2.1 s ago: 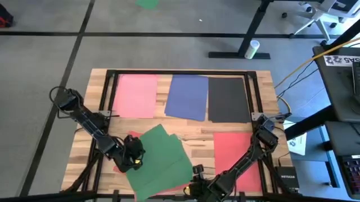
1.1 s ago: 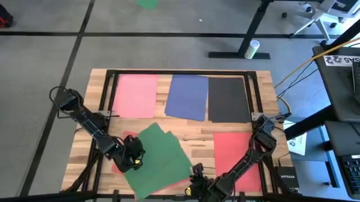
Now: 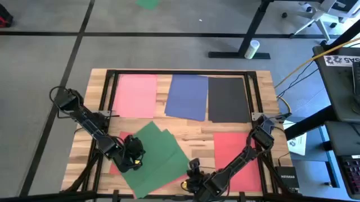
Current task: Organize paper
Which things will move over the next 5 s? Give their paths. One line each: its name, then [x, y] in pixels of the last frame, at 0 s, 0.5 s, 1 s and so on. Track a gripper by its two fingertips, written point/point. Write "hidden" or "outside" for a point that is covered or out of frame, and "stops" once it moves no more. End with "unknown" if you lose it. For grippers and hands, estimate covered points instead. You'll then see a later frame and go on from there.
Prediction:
right gripper: [187, 175]/[188, 171] [190, 176]/[191, 172] [188, 177]/[188, 173] [184, 177]/[185, 173] [181, 177]/[182, 173] [180, 177]/[181, 174] [180, 180]/[181, 177] [178, 182]/[179, 180] [179, 183]/[180, 180] [185, 185]/[187, 182] [186, 184]/[187, 181]

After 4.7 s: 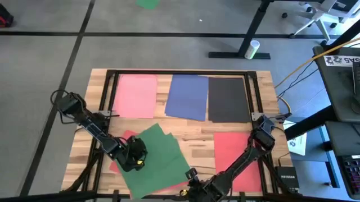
red paper sheet: [155, 169] [155, 169] [155, 169] [154, 169] [154, 169] [154, 169] [153, 169] [152, 168] [154, 166] [156, 159] [165, 150]
green paper sheet: [155, 167] [155, 167] [155, 168] [154, 168] [154, 168] [154, 168] [153, 168] [152, 167] [154, 164] [156, 157] hidden
second green paper sheet: [147, 159] [147, 159] [147, 159] [148, 160] [148, 160] [148, 160] [147, 160] [146, 160] [148, 160] [146, 154] [145, 152]
third green paper sheet: [153, 165] [153, 165] [153, 165] [153, 166] [152, 167] [152, 167] [151, 166] [150, 165] [152, 165] [150, 157] [149, 153]
left gripper: [139, 158]/[138, 160] [139, 158]/[138, 160] [139, 158]/[138, 160] [139, 158]/[138, 160] [139, 158]/[138, 160] [139, 158]/[138, 160] [141, 159]/[139, 161] [145, 166]/[143, 168] [149, 181]/[148, 182] [143, 185]/[143, 186] [143, 184]/[143, 186]
right gripper: [187, 186]/[189, 183] [186, 182]/[186, 180] [184, 180]/[184, 178] [181, 180]/[181, 178] [178, 178]/[179, 176] [176, 176]/[177, 175] [175, 176]/[176, 175] [174, 175]/[175, 174] [172, 170]/[172, 169] [177, 149]/[177, 148] [185, 132]/[186, 131]

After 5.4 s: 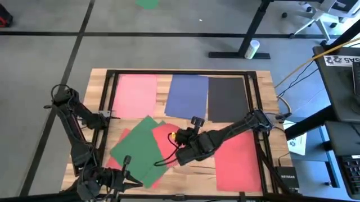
red paper sheet: [174, 145] [179, 153] [174, 157] [169, 160] [169, 160] [169, 160] [169, 160] [169, 160] [167, 160] [165, 160] [164, 160]
green paper sheet: hidden [180, 153] [175, 157] [171, 161] [171, 161] [171, 161] [171, 161] [170, 161] [169, 161] [166, 161] [165, 160]
left gripper: [143, 184]/[143, 185] [143, 182]/[142, 183] [143, 179]/[143, 180] [144, 174]/[144, 176] [146, 169]/[145, 171] [146, 167]/[145, 168] [145, 168]/[145, 170] stops
right gripper: [187, 130]/[188, 130] [190, 135]/[191, 135] [192, 141]/[193, 141] [189, 142]/[194, 143] [191, 149]/[198, 149] [195, 165]/[201, 164] [196, 174]/[201, 173] [196, 177]/[199, 175] [194, 178]/[197, 175] [192, 177]/[194, 174] [190, 177]/[192, 173]

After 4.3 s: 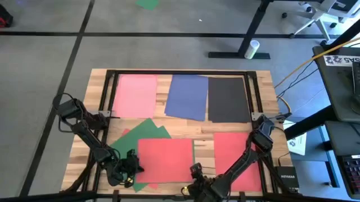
right gripper: [193, 177]/[195, 174] [191, 177]/[193, 173] [189, 176]/[191, 173] [187, 176]/[188, 172] [187, 175]/[187, 172] [186, 176]/[187, 173] [187, 177]/[188, 173] [187, 176]/[189, 173] stops

